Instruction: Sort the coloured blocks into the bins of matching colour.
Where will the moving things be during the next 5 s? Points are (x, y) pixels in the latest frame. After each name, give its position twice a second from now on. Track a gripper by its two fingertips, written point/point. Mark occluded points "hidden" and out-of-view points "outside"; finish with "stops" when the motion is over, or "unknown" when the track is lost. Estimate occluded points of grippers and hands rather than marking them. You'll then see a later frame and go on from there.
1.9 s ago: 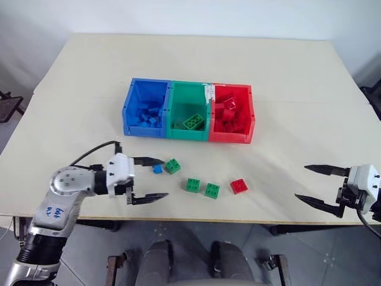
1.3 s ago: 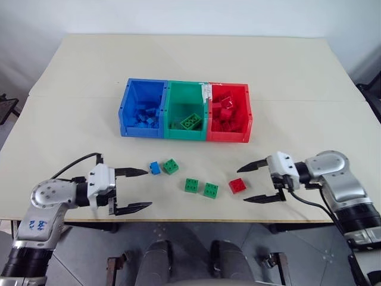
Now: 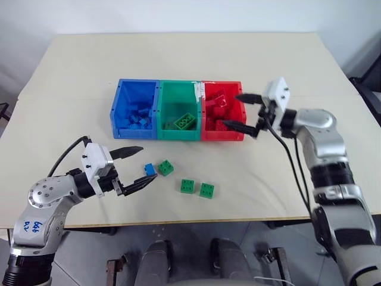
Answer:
red square block: (221, 125) (221, 125) (219, 125) (219, 125) (219, 125) hidden (222, 125) (216, 125) stops
green square block: (207, 191) (206, 190) (205, 189) (203, 177) (201, 164) (182, 102) (190, 102) (183, 102) stops
green square block: (188, 187) (187, 186) (186, 185) (186, 185) (186, 185) (185, 187) (188, 187) (184, 187) (183, 186) (183, 183) (179, 162)
left gripper: (143, 148)/(158, 174) (149, 155)/(158, 182) (151, 161)/(157, 189) (144, 162)/(154, 189) (137, 163)/(151, 189) (122, 160)/(143, 181) (137, 154)/(155, 178) (161, 167)/(165, 197) (136, 172)/(144, 199) (126, 175)/(138, 201) (121, 172)/(135, 196)
right gripper: (235, 97)/(222, 122) (243, 134)/(236, 160) (245, 164)/(243, 192) (224, 161)/(221, 182) (202, 159)/(198, 172) (186, 97)/(179, 108) (204, 97)/(193, 122) (266, 159)/(261, 187) (213, 160)/(212, 189) (186, 173)/(186, 189) (192, 166)/(191, 184)

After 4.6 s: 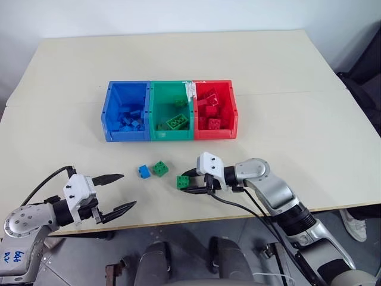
red square block: (214, 124) (214, 124) (213, 124) (213, 124) (216, 124) (218, 125) (220, 125) (224, 125) (222, 125) (220, 125) (219, 124)
green square block: (180, 102) (180, 102) (179, 103) (179, 104) (183, 103) (185, 103) (187, 103) (191, 104) (189, 103) (187, 103) (186, 103)
green square block: (183, 182) (177, 156) (169, 127) (163, 104) (167, 104) (170, 104) (172, 104) (176, 104) (174, 104) (171, 104) (170, 104)
green square block: (160, 169) (160, 169) (159, 170) (159, 170) (162, 169) (163, 169) (169, 152) (176, 114) (178, 116) (181, 117) (183, 118)
small blue block: (144, 172) (144, 172) (143, 173) (143, 173) (146, 171) (148, 171) (150, 174) (154, 177) (153, 178) stops
left gripper: (124, 175)/(136, 201) (119, 171)/(134, 195) (113, 167)/(130, 188) (110, 163)/(128, 183) (124, 157)/(138, 182) (152, 159)/(167, 179) (161, 147)/(172, 163) (168, 114)/(179, 126) (130, 136)/(144, 151) (91, 158)/(109, 176) (81, 173)/(99, 193)
right gripper: (181, 175)/(180, 189) (195, 164)/(194, 183) (211, 153)/(210, 177) (228, 145)/(227, 174) (248, 153)/(245, 185) (240, 151)/(237, 184) (247, 142)/(238, 174) (263, 127)/(248, 157) (252, 134)/(241, 165) (240, 141)/(234, 173) (237, 149)/(235, 182)

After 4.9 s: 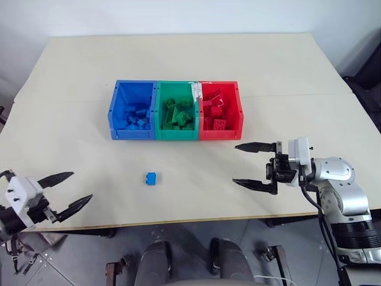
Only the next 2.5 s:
small blue block: (151, 179) (151, 179) (151, 179) (142, 114) stops
left gripper: (74, 173)/(93, 194) (111, 173)/(122, 190) (147, 173)/(151, 187) (140, 110)/(152, 118) (132, 88)/(151, 99) (111, 122)/(123, 135)
right gripper: (235, 147)/(232, 179) (248, 159)/(245, 191) (262, 170)/(258, 202) (261, 136)/(248, 165) (261, 127)/(245, 155) (265, 132)/(251, 156)

